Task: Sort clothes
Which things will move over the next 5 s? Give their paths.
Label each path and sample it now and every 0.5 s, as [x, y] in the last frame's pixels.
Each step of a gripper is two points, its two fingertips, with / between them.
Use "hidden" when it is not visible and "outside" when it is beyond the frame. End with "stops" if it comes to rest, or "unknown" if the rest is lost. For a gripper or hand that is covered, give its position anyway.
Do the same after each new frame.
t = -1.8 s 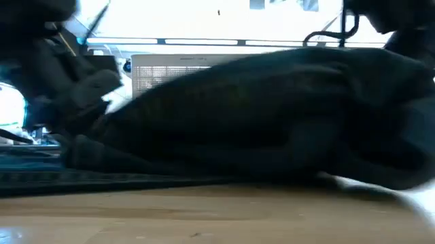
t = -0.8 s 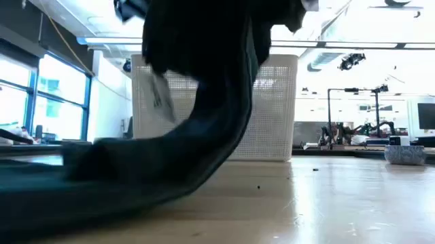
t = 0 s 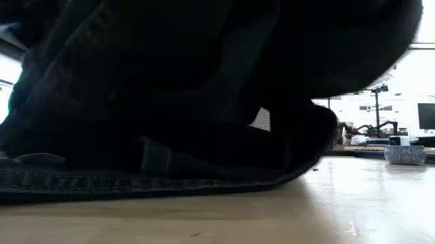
blue denim jeans: [197, 98] [238, 108] [228, 112] [228, 108] [207, 98] [184, 35] [177, 36] [196, 52] [202, 57] [203, 58] [203, 78]
left gripper: [116, 85]/[109, 89] outside [133, 159]/[109, 163] [175, 150]/[170, 155] [190, 71]/[186, 75] outside outside [189, 33]/[182, 34] [178, 35]/[167, 35] outside [123, 17]/[119, 20]
right gripper: outside [333, 102]/[336, 108] [323, 105]/[326, 112] [282, 85]/[285, 91] [221, 54]/[224, 60] outside outside [253, 58]/[262, 62] [276, 29]/[288, 52] [234, 12]/[263, 21] [221, 63]/[236, 68]

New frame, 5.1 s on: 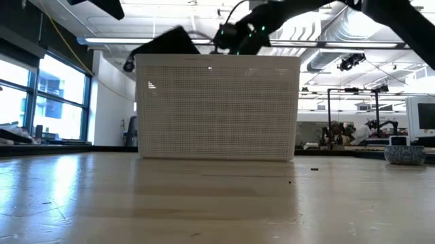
blue denim jeans: [203, 83] [203, 84] [205, 89] [209, 96] [209, 96] [211, 98] [215, 99] stops
left gripper: [123, 17]/[119, 20] [142, 36]/[138, 37] [162, 57]/[158, 58] [182, 80]/[177, 81] [190, 76]/[185, 78] [175, 30]/[173, 33] [168, 37]/[164, 40] [144, 7]/[141, 10] [122, 21]/[121, 25] [106, 36]/[105, 40] [110, 51]/[109, 56]
right gripper: [221, 76]/[231, 81] [219, 55]/[228, 61] [227, 64]/[235, 69] [241, 91]/[248, 95] [243, 81]/[250, 85] [235, 91]/[241, 95] [248, 64]/[258, 72] [311, 17]/[313, 33] [329, 26]/[324, 45] [343, 34]/[333, 56] [345, 40]/[334, 63]

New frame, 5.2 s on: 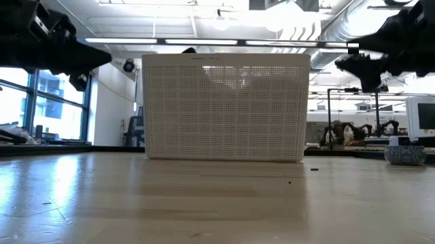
right gripper: [346, 43]/[335, 65] [346, 54]/[335, 74] [355, 44]/[339, 66] [358, 41]/[341, 64] stops

